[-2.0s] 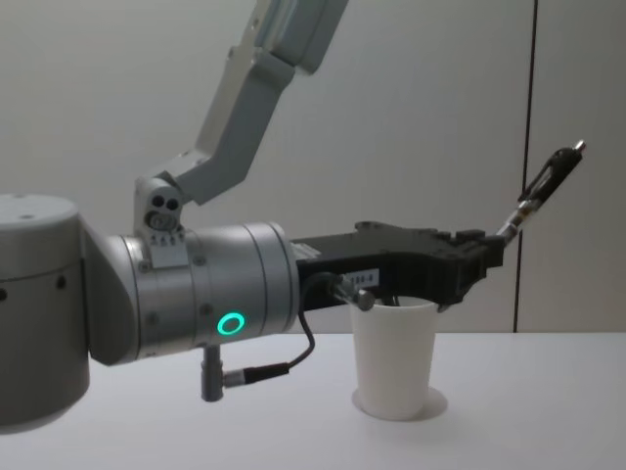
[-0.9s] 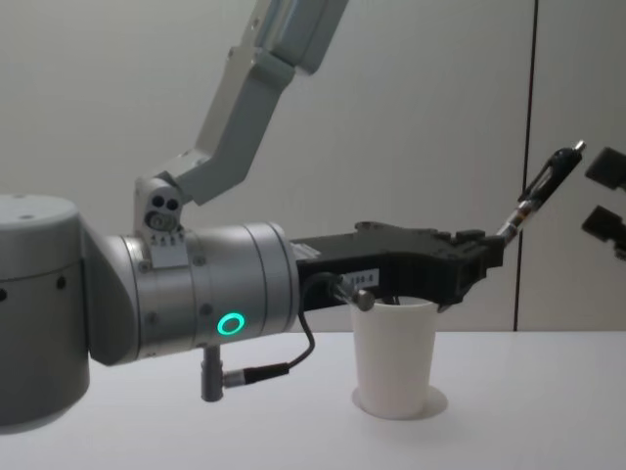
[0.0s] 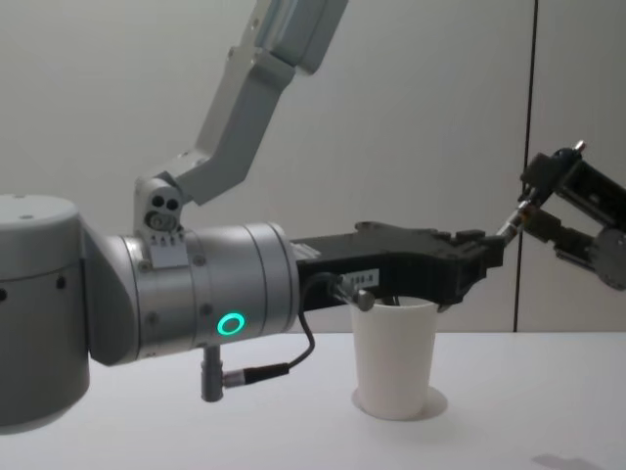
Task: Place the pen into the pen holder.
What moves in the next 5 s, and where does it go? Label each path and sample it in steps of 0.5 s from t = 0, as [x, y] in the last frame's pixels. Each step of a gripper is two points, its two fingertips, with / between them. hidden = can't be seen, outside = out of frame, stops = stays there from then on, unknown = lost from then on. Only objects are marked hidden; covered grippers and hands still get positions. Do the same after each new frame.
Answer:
black retractable pen: [513, 227] [513, 227] [513, 227] [515, 229] [519, 226] [523, 228] [525, 229] [537, 206] [543, 186] [532, 178] [513, 175]
left gripper: [497, 251]/[480, 244] [497, 251]/[480, 244] [497, 251]/[480, 244] [498, 251]/[480, 244] [500, 250]/[480, 243] [518, 257]/[466, 239] [538, 263]/[450, 234] stops
right gripper: [531, 168]/[523, 216] [512, 168]/[510, 216] [510, 175]/[511, 208] [525, 183]/[524, 194] [528, 180]/[527, 191] [531, 179]/[530, 190] [533, 180]/[531, 191] [539, 162]/[538, 172] [543, 144]/[545, 152] [530, 138]/[533, 144] [510, 138]/[513, 144]

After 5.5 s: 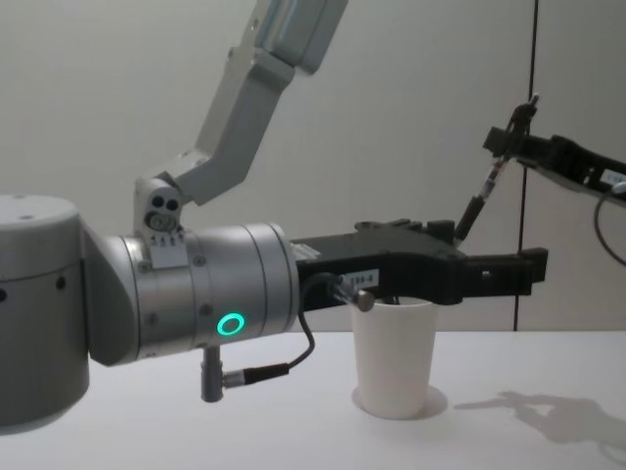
black retractable pen: [496, 172] [468, 185] [441, 198] [420, 296] [412, 331] stops
left gripper: [541, 264]/[447, 233] [541, 264]/[447, 233] [541, 264]/[447, 233] [541, 264]/[447, 233] [541, 264]/[447, 233] [541, 264]/[447, 233] [541, 264]/[447, 233] [541, 264]/[447, 233] [541, 264]/[447, 233] [535, 264]/[442, 233] [508, 263]/[417, 232]
right gripper: [491, 138]/[494, 143] [463, 154]/[466, 159] [434, 169]/[439, 174] [414, 179]/[437, 185] [408, 177]/[433, 183] [423, 167]/[446, 172] [447, 157]/[472, 162] [499, 155]/[531, 162] [562, 167]/[597, 176] [595, 188]/[623, 198] [583, 210]/[607, 220]

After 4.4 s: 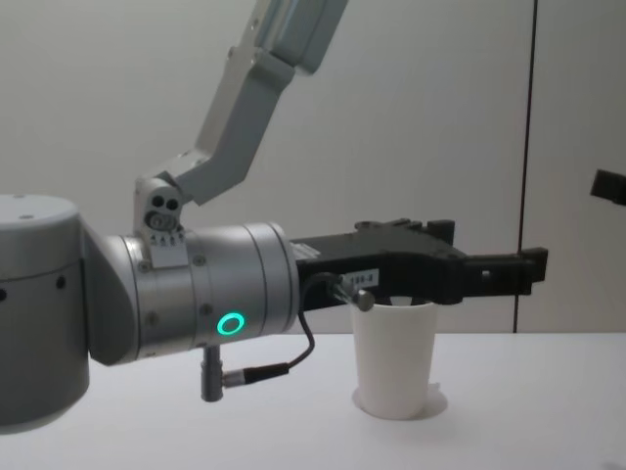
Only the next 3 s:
left gripper: [541, 264]/[447, 233] [513, 264]/[422, 232] [486, 263]/[397, 232] [443, 260]/[355, 228] [379, 252]/[292, 220] [321, 241]/[231, 211] [313, 239]/[222, 209]
right gripper: [598, 183]/[624, 194] [586, 206]/[610, 216] [574, 228]/[594, 238] [555, 250]/[573, 261] [540, 258]/[553, 272] stops

